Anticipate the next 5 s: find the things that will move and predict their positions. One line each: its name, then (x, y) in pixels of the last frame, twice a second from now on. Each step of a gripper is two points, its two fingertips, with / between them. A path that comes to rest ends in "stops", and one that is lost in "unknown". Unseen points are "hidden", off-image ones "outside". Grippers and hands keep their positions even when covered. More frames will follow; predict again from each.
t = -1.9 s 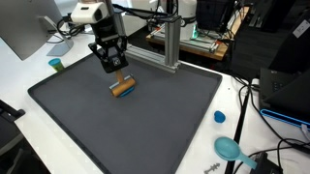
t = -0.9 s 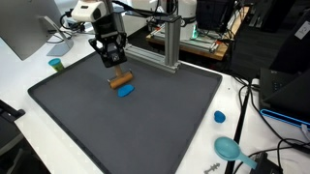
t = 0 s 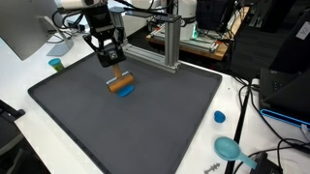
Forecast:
wooden dough roller: (119, 77) (122, 82) (123, 83) (124, 84) (125, 85) (130, 87) (129, 67) (137, 67) (137, 71) (127, 76) (122, 83)
gripper: (108, 60)/(118, 56) (111, 66)/(121, 61) (111, 67)/(121, 62) (113, 68)/(122, 64) (113, 69)/(123, 64) (121, 73)/(130, 67) (119, 46)/(130, 42) (132, 46)/(144, 41) (129, 53)/(140, 49) (115, 60)/(127, 58) (113, 69)/(125, 67)

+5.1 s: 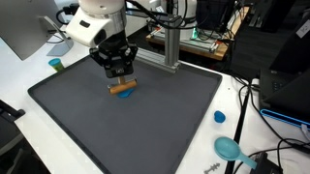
gripper: (113, 70)/(125, 68) (114, 74)/(126, 72) (117, 76)/(128, 74) (117, 77)/(128, 74) (115, 76)/(126, 73) (116, 77)/(127, 74) (115, 78)/(126, 75) (114, 77)/(125, 75) (113, 77)/(124, 74) (112, 76)/(123, 74) (111, 70)/(121, 70)

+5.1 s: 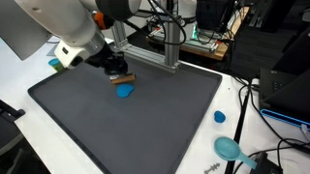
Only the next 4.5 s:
wooden dough roller: (122, 77) (125, 67) (128, 58) (130, 56) (138, 39) (149, 34) (151, 33) (151, 34) (152, 34) (155, 33)
gripper: (110, 69)/(120, 68) (109, 42)/(119, 40) (113, 33)/(123, 32) (114, 35)/(123, 34) (124, 15)/(132, 15) (142, 8)/(149, 9) (144, 12)/(151, 14) (144, 11)/(151, 13) (145, 10)/(152, 11) (149, 8)/(156, 8)

